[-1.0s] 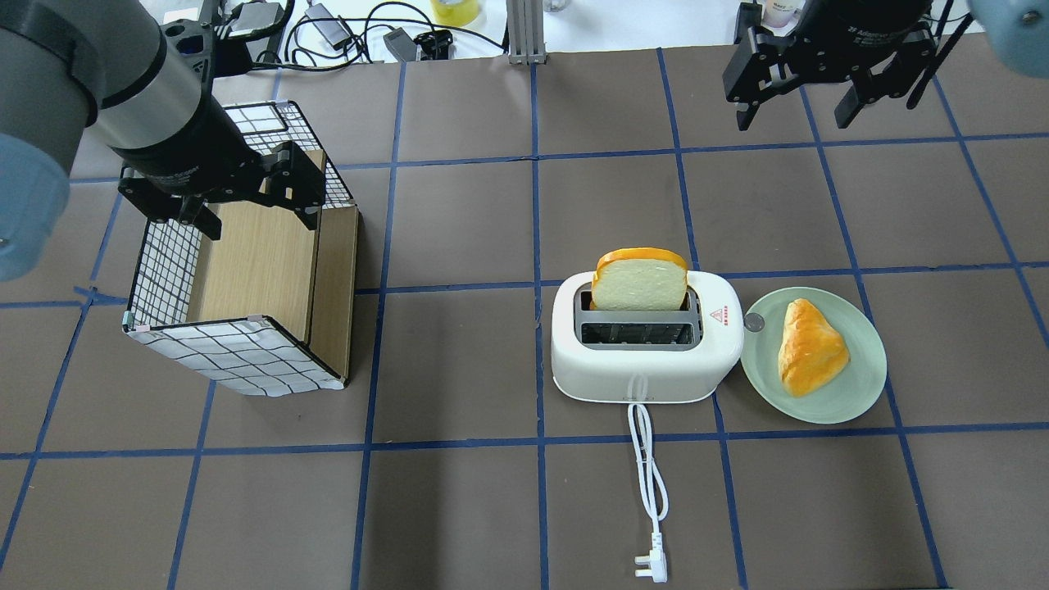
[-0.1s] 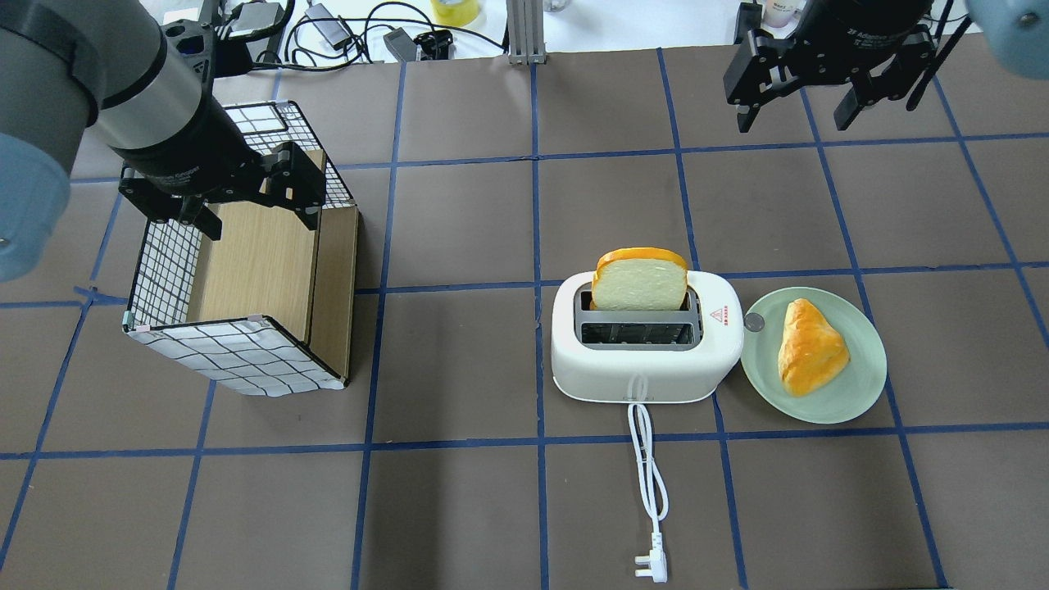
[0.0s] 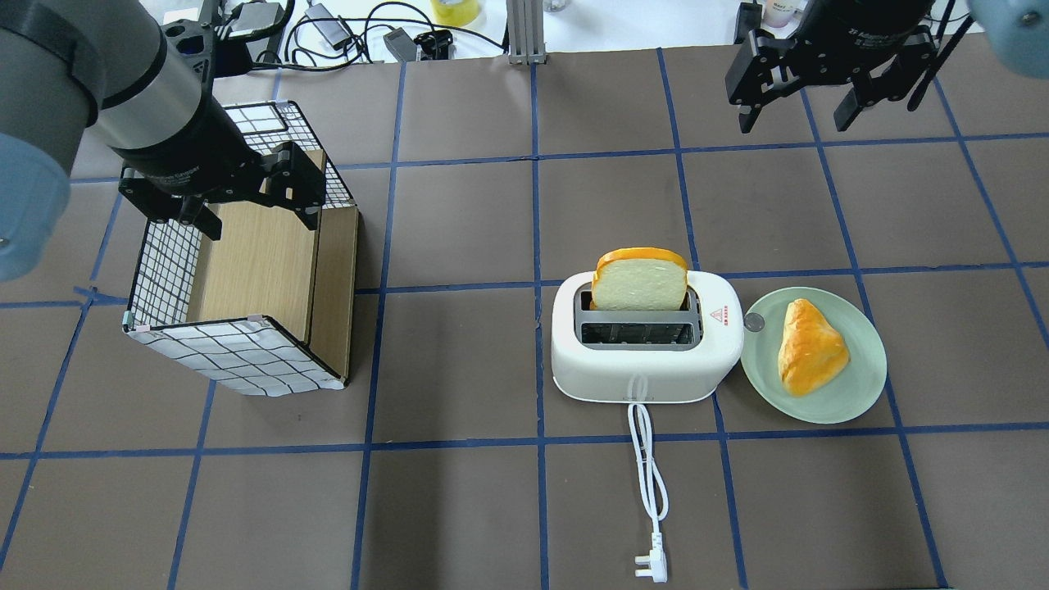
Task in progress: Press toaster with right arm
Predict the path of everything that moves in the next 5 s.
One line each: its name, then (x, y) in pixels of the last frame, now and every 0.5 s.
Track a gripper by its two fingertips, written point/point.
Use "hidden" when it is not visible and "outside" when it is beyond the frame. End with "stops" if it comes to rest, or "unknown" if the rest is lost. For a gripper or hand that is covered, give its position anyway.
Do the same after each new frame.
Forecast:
bread slice: (639, 287) (639, 287) (639, 287) (639, 287) (639, 287) (640, 290) (640, 297) (641, 303) (643, 307) (646, 311) (642, 300)
robot's right gripper: (751, 125)/(841, 124) (805, 158)/(851, 165) (841, 239)/(841, 239) (792, 294)/(792, 294) (774, 313)/(774, 313) (762, 325)/(762, 325) (754, 329)/(755, 329) (754, 330)/(754, 330) (753, 335)/(753, 335) (753, 335)/(753, 335) (762, 327)/(762, 327)

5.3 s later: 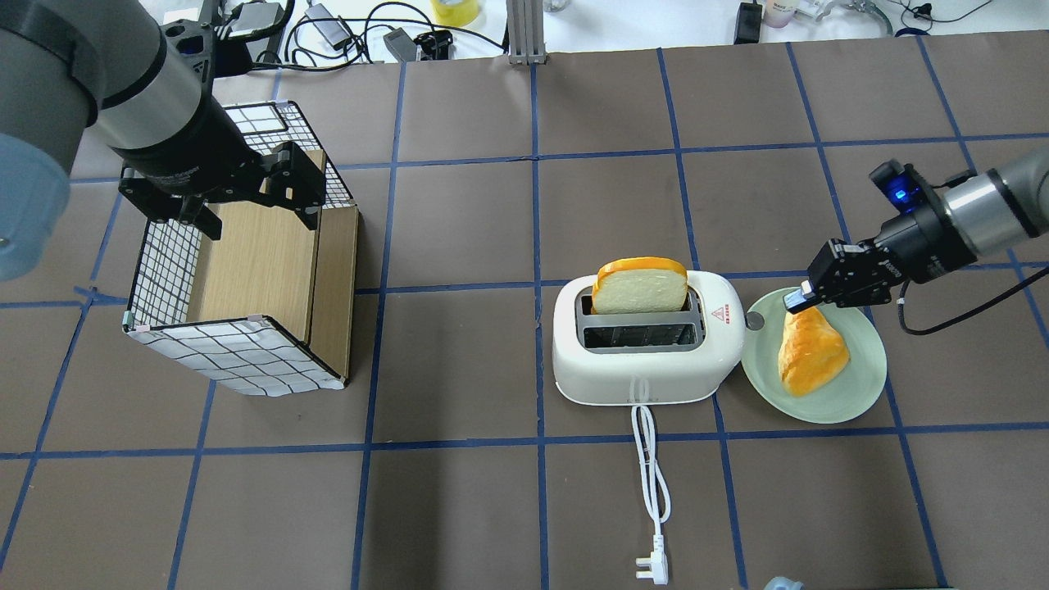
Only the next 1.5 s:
robot's right gripper: (795, 303)/(795, 303) (874, 252)/(874, 252) (845, 208)/(848, 209) (796, 159)/(826, 163)

